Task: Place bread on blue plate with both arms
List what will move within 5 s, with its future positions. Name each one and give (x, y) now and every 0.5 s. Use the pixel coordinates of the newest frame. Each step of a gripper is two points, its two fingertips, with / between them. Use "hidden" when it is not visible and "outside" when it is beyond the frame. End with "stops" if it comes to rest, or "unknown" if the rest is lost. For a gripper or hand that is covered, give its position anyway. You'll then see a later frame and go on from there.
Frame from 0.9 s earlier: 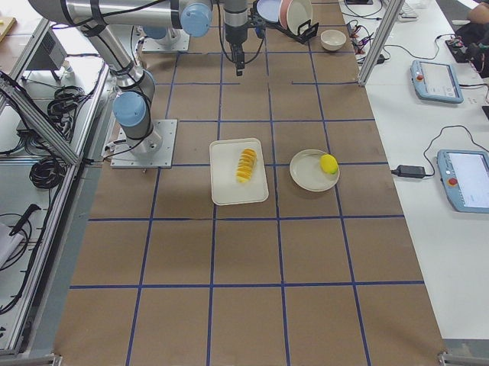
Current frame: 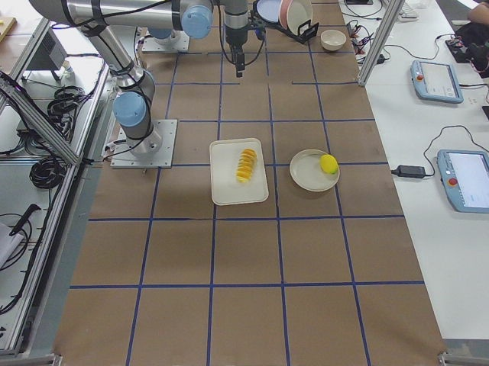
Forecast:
yellow ridged bread: (246, 165) (246, 165) (246, 165) (246, 165) (246, 165) (245, 166) (244, 167) (243, 168) (240, 145) (237, 113) (234, 85)
blue plate: (271, 8) (271, 8) (271, 8) (271, 8) (271, 8) (271, 8) (271, 6) (271, 5) (268, 5) (264, 6) (261, 10)
left gripper: (239, 77)/(239, 74) (241, 102)/(242, 99) (243, 127)/(245, 123) (244, 147)/(248, 142) (246, 157)/(251, 153) (246, 161)/(252, 157) (245, 161)/(252, 158) (245, 162)/(251, 159) (243, 138)/(249, 135) (240, 106)/(246, 103) (238, 79)/(243, 76)

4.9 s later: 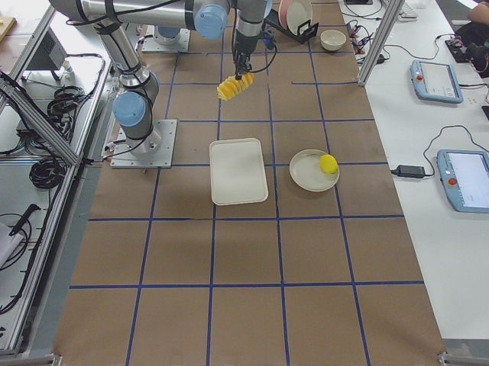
yellow ridged bread: (235, 86) (233, 81) (238, 81) (245, 83) (254, 83) (263, 84) (266, 84) stops
blue plate: (261, 6) (262, 32) (264, 54) (266, 69) (266, 74) (267, 80) stops
left gripper: (238, 79)/(243, 76) (236, 75)/(241, 72) (241, 76)/(246, 72) (249, 77)/(253, 74) (257, 78)/(262, 75) (266, 79)/(271, 76) (269, 77)/(274, 73) (271, 75)/(275, 70) (266, 75)/(269, 70) (255, 78)/(257, 73) (245, 80)/(247, 76)
right gripper: outside (261, 23)/(261, 20) (264, 41)/(264, 38) (265, 57)/(265, 54) (266, 63)/(266, 60) (266, 70)/(266, 66) (266, 64)/(266, 60) (266, 54)/(266, 51) (267, 50)/(267, 46) outside outside

